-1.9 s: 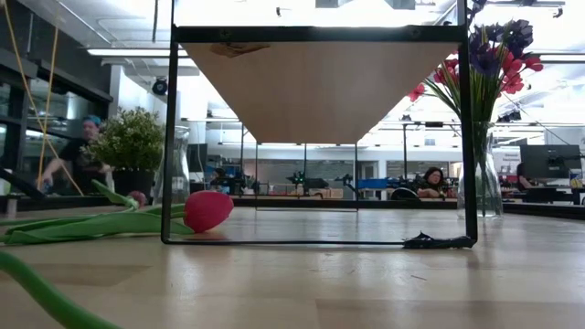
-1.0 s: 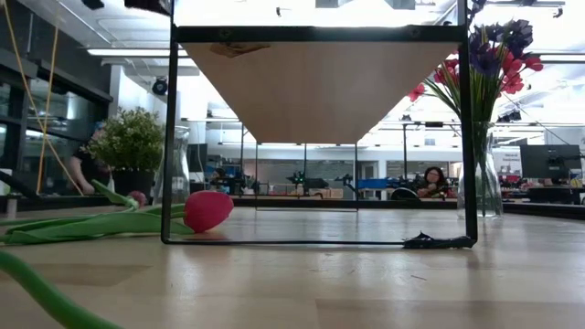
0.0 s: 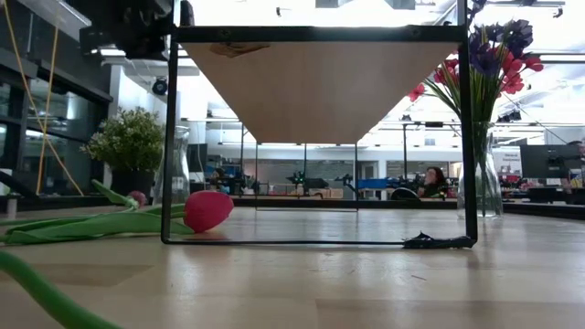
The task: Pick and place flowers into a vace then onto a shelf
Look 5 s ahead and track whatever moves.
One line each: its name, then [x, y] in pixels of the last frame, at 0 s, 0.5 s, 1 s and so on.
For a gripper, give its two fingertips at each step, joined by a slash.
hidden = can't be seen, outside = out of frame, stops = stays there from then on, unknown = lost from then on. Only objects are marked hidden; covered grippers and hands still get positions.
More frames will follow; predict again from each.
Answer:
pink tulip: [178, 58] [178, 77] [177, 86] [177, 90] [177, 93] [177, 85] [177, 77] [174, 74] [171, 73] stops
robot's left gripper: [168, 58]/[168, 58] [168, 73]/[168, 73] [175, 80]/[177, 79] [176, 84]/[179, 83] [178, 88]/[180, 87] [173, 94]/[189, 89] [173, 87]/[195, 79] [175, 70]/[194, 60] [167, 55]/[183, 42] [163, 58]/[178, 47] [153, 63]/[167, 52]

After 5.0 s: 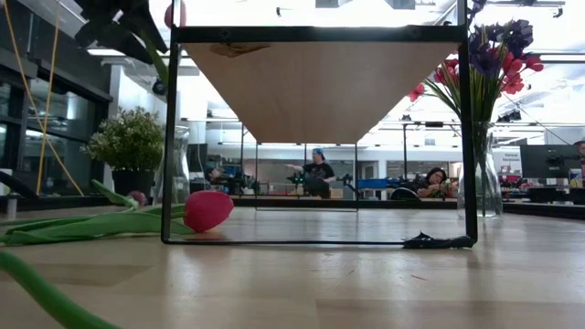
robot's left gripper: [153, 63]/[167, 52] [143, 52]/[155, 36] [133, 52]/[145, 36] [102, 66]/[115, 46] [78, 81]/[98, 64] [61, 125]/[88, 119] [72, 167]/[100, 161] [103, 175]/[131, 167] [107, 198]/[136, 194] [102, 220]/[131, 220] [93, 222]/[115, 222]

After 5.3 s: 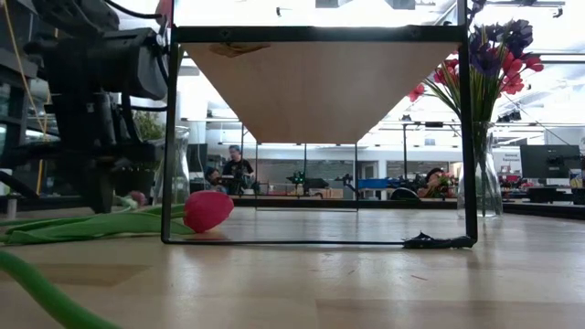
pink tulip: [110, 202] [96, 203] [79, 193] [79, 169] [85, 141] [90, 113] [94, 81] [114, 63] [137, 45] [203, 16] hidden
robot's left gripper: [99, 222]/[100, 222] [94, 215]/[94, 215] [72, 192]/[72, 192] [49, 129]/[49, 129] [63, 97]/[63, 97] [52, 78]/[53, 78] [25, 23]/[25, 23] outside outside outside outside

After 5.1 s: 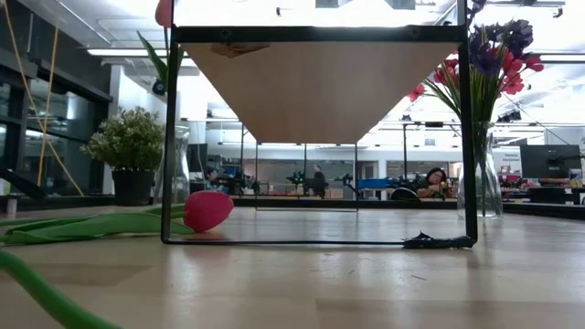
pink tulip: hidden hidden hidden hidden [208, 7] [231, 12] [256, 17] [255, 32] [248, 47] [239, 50] [231, 54]
robot's left gripper: outside outside outside outside outside [239, 18]/[239, 18] [247, 22]/[248, 22] [251, 27]/[251, 27] [242, 46]/[242, 46] [212, 41]/[212, 41] [218, 52]/[218, 52]

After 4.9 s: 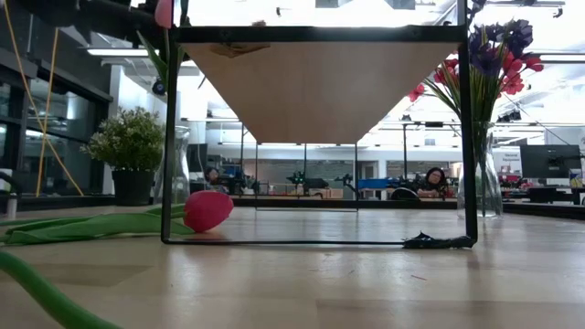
pink tulip: [165, 71] [161, 71] [151, 71] [149, 71] [150, 71] [151, 71] [152, 71] [152, 71] [151, 71] [147, 71] [145, 72]
pink tulip: [232, 53] [225, 59] [215, 53] [208, 50] [209, 52] [209, 54] [210, 57] [213, 63] [216, 68] stops
robot's left gripper: [218, 50]/[218, 50] [213, 63]/[213, 63] [199, 59]/[199, 58] [197, 48]/[197, 48] [189, 26]/[189, 26] [184, 45]/[184, 45] [184, 64]/[184, 64] [195, 75]/[195, 75] [202, 73]/[202, 73] [199, 80]/[199, 80] [199, 82]/[199, 82]

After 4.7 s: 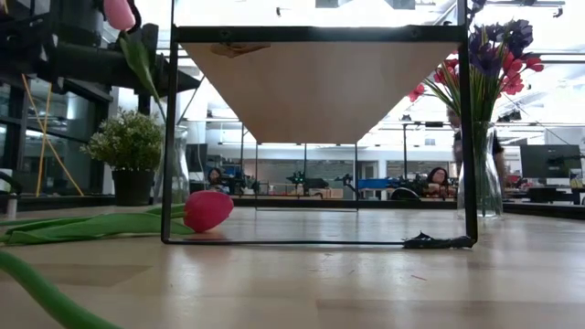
pink tulip: [218, 67] [218, 67] [219, 71] [220, 74] [221, 76] [227, 83] [231, 87] [224, 75] [209, 48] [193, 3] hidden
robot's left gripper: [199, 81]/[199, 81] [199, 83]/[199, 83] [203, 91]/[203, 91] [203, 97]/[203, 97] [203, 97]/[203, 97] [203, 103]/[203, 101] [203, 105]/[203, 104] [202, 86]/[203, 86] [193, 49]/[193, 49] outside outside

